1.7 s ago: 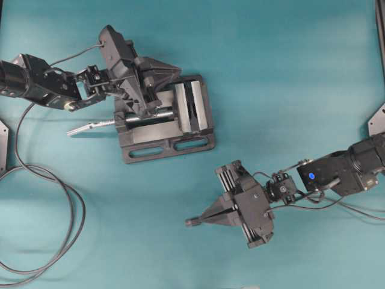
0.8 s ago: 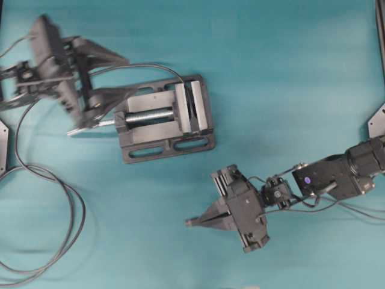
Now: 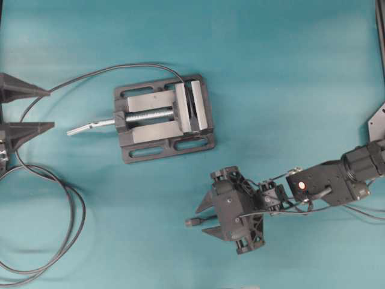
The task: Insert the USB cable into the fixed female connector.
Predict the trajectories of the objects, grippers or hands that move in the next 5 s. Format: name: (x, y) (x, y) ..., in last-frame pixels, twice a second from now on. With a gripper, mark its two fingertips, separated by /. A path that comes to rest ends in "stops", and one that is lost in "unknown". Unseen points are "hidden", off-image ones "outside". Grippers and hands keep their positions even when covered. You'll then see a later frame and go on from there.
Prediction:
black USB cable plug: (194, 222) (194, 222) (194, 222) (194, 219) (193, 202) (192, 185) (196, 167) (203, 161) (204, 159) (204, 150) (201, 145)
robot's right gripper: (203, 237)/(195, 213) (201, 240)/(194, 216) (201, 236)/(197, 221) (205, 230)/(202, 219) (202, 226)/(200, 216) (196, 203)/(197, 193) (196, 167)/(203, 159) (202, 163)/(210, 157) (201, 162)/(211, 158) (204, 152)/(214, 149) (201, 146)/(211, 143)

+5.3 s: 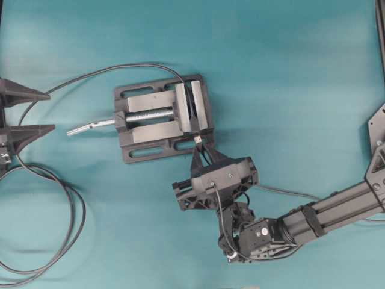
black USB cable plug: (199, 144) (200, 142) (199, 140) (199, 140) (197, 137) stops
robot's right gripper: (199, 146)/(210, 143) (200, 144)/(210, 141) (198, 142)/(209, 139) (198, 140)/(209, 138) (193, 138)/(203, 136) (192, 134)/(202, 132) (188, 128)/(199, 126) stops

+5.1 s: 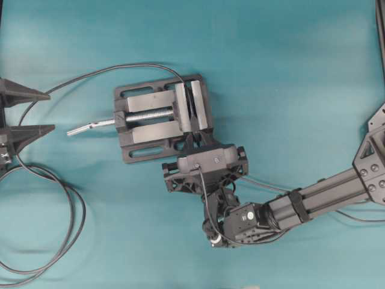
robot's right gripper: (184, 127)/(200, 124) (183, 128)/(202, 125) (180, 135)/(198, 131) (182, 149)/(201, 144) (180, 160)/(197, 151) (201, 166)/(215, 153) (243, 153)/(252, 135) (291, 125)/(296, 106) (315, 106)/(319, 92) (321, 115)/(323, 104) (321, 136)/(321, 124)

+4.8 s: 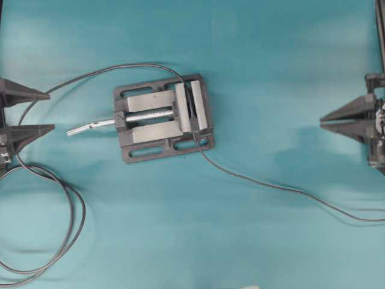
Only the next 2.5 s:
robot's left gripper: (49, 93)/(55, 130) (48, 93)/(55, 130) (48, 93)/(55, 130) (48, 93)/(55, 130) (53, 102)/(55, 143) (56, 116)/(52, 158)
robot's right gripper: (321, 127)/(322, 116) (321, 135)/(321, 124) stops

